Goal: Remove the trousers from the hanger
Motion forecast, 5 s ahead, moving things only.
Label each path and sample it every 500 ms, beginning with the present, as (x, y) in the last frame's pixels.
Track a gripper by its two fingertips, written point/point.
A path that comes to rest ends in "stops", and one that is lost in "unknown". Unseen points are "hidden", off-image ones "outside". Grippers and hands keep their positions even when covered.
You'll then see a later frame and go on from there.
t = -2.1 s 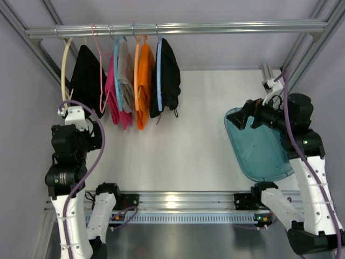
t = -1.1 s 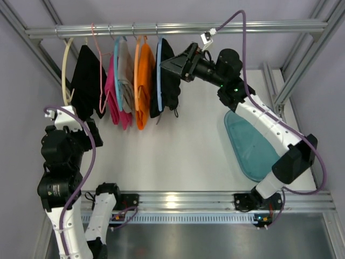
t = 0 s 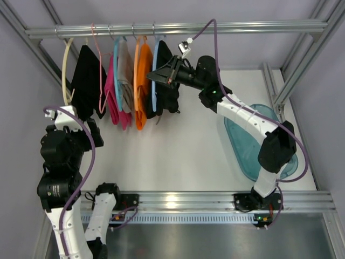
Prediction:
light blue hanger: (155, 71) (155, 62) (165, 71) (183, 85) (198, 85) (201, 85) (201, 85) (200, 86) (200, 88) (201, 87) (202, 85)
black trousers: (163, 81) (162, 71) (170, 78) (182, 89) (197, 90) (202, 90) (198, 89) stops
robot's left gripper: (73, 132)/(97, 129) (73, 132)/(98, 128) (75, 117)/(100, 116) (112, 89)/(128, 93) (165, 78)/(171, 84) (202, 84)/(204, 87) (204, 87)/(205, 88) (205, 90)/(205, 90) (205, 88)/(205, 88) (206, 83)/(206, 83) (207, 82)/(207, 82)
robot's right gripper: (146, 76)/(146, 76) (146, 76)/(146, 76) (158, 96)/(158, 96) (177, 108)/(177, 108) (189, 105)/(189, 105) (192, 105)/(192, 105) (191, 106)/(191, 106) (191, 111)/(193, 107) (205, 124)/(216, 110) (203, 119)/(216, 107) (196, 116)/(208, 103)

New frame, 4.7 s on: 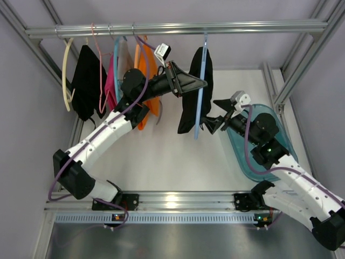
light blue hanger: (202, 86) (203, 85) (203, 84) (203, 84) (200, 93) (197, 103) (195, 106) (196, 106) (196, 104) stops
black trousers: (197, 91) (198, 91) (200, 91) (202, 91) (216, 96) (231, 102) (264, 113) (274, 133) (263, 143) (260, 145) (259, 146)
robot's left gripper: (207, 83)/(207, 82) (208, 82)/(208, 82) (208, 82)/(208, 82) (208, 83)/(208, 83) (204, 99)/(205, 99) (201, 109)/(202, 109) (200, 112)/(201, 112) (200, 113)/(201, 113) (201, 111)/(201, 111) stops
robot's right gripper: (200, 115)/(213, 102) (195, 117)/(207, 103) (199, 108)/(211, 98) (207, 100)/(207, 100) (221, 91)/(221, 91) (247, 80)/(247, 80) (292, 81)/(292, 81) (307, 106)/(307, 106) (282, 124)/(282, 124) (256, 126)/(258, 126) (246, 115)/(267, 111)

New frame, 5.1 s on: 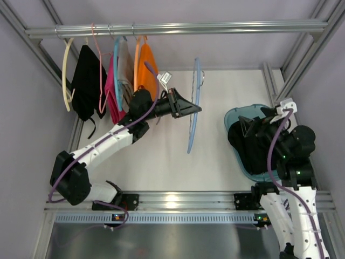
light blue hanger: (196, 103) (200, 84) (203, 76) (204, 79) (204, 79) (202, 81) (197, 73) (189, 62) (182, 58) (165, 59) (156, 60)
robot's left gripper: (201, 109)/(201, 109) (205, 89)/(206, 89) (210, 69)/(210, 69) (211, 77)/(211, 76) (209, 79)/(210, 79) (199, 86)/(206, 85) (182, 86)/(190, 96) (178, 83)/(187, 95) (155, 63)/(166, 70) (128, 54)/(140, 56) (115, 62)/(128, 61)
robot's right gripper: (240, 115)/(260, 109) (227, 112)/(241, 107) (226, 106)/(239, 101) (202, 98)/(209, 94) (200, 92)/(200, 92) (198, 91)/(198, 91) (193, 83)/(193, 83) (187, 72)/(187, 72) (180, 71)/(180, 71) (163, 72)/(163, 72) (152, 72)/(152, 72)

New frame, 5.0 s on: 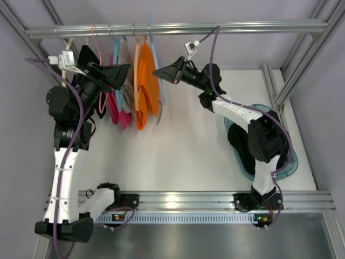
light blue hanger: (156, 60) (154, 67) (152, 68) (154, 64) (153, 58) (150, 59) (151, 55) (149, 60) (150, 54) stops
orange hanger: (137, 71) (137, 71) (137, 71) (137, 71) (137, 71) (136, 71) (135, 71) (136, 69) (137, 62) (136, 60) (136, 84)
orange trousers: (147, 86) (147, 86) (147, 86) (147, 86) (146, 86) (146, 86) (145, 86) (147, 85) (149, 74) (150, 70) (144, 92)
robot's left gripper: (116, 64)/(129, 63) (120, 70)/(133, 72) (116, 70)/(130, 71) (105, 67)/(119, 64) (100, 66)/(115, 62) (100, 66)/(114, 62) (99, 67)/(113, 63) stops
robot's right gripper: (152, 72)/(153, 72) (162, 75)/(165, 79) (173, 73)/(180, 73) (142, 66)/(149, 64) (131, 73)/(140, 77) (130, 72)/(135, 75) (128, 74)/(132, 76) (127, 72)/(127, 72) (129, 73)/(129, 73) (127, 76)/(127, 76) (124, 90)/(124, 90)

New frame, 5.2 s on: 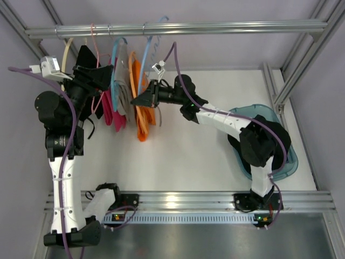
light blue hanger: (149, 52) (151, 65) (152, 67) (155, 67) (157, 67) (153, 66) (147, 65) (147, 68) stops
orange hanger: (136, 94) (147, 115) (164, 134) (185, 142) (198, 143) (205, 140) (207, 122) (204, 93) (201, 80) (198, 80) (194, 84)
orange trousers: (142, 100) (151, 122) (161, 139) (178, 148) (188, 150) (193, 149) (196, 133) (196, 103) (191, 91) (189, 90) (185, 93)
robot's left gripper: (97, 69)/(111, 65) (98, 71)/(112, 67) (99, 73)/(113, 70) (102, 75)/(115, 72) (104, 73)/(117, 71) (108, 72)/(121, 70) (116, 71)/(128, 72) (135, 51)/(141, 53) (193, 65)/(197, 63) (202, 65)/(205, 63) (204, 72)/(204, 71)
robot's right gripper: (130, 102)/(130, 102) (146, 129)/(146, 129) (169, 155)/(169, 155) (195, 166)/(195, 166) (209, 165)/(209, 165) (218, 166)/(218, 165) (207, 129)/(207, 129) (203, 90)/(203, 90) (198, 84)/(198, 84) (193, 88)/(193, 88) (191, 97)/(195, 92)

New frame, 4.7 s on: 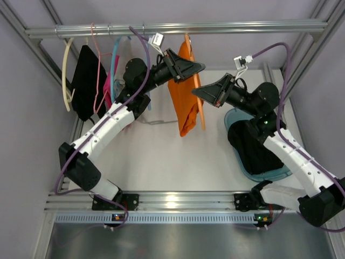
light blue hanger: (148, 69) (150, 69) (149, 69) (148, 69) (150, 69) (148, 69) (149, 69) (148, 68) (145, 63) (145, 55) (144, 55)
orange hanger: (196, 81) (192, 87) (193, 89) (195, 87) (195, 86) (194, 84) (194, 83) (191, 87) (187, 97) (184, 103) (181, 108)
orange trousers: (184, 89) (186, 96) (186, 99) (191, 95) (192, 93) (193, 91) (192, 92) (192, 97) (194, 105) (210, 98) (242, 92)
robot's left gripper: (204, 66)/(204, 66) (201, 75)/(202, 75) (203, 76)/(204, 75) (205, 74)/(205, 74) (205, 74)/(205, 73) (205, 73)/(205, 73) (205, 72)/(205, 72) (200, 78)/(200, 78) (194, 90)/(195, 89) (192, 97)/(192, 96) (189, 107)/(190, 106)
robot's right gripper: (192, 90)/(192, 90) (205, 107)/(214, 93) (204, 121)/(218, 108) (194, 115)/(209, 101) (195, 111)/(211, 99) (196, 104)/(210, 94) (196, 97)/(203, 92) (202, 95)/(203, 95) (209, 95)/(209, 94) (223, 82)/(223, 82) (250, 65)/(250, 65)

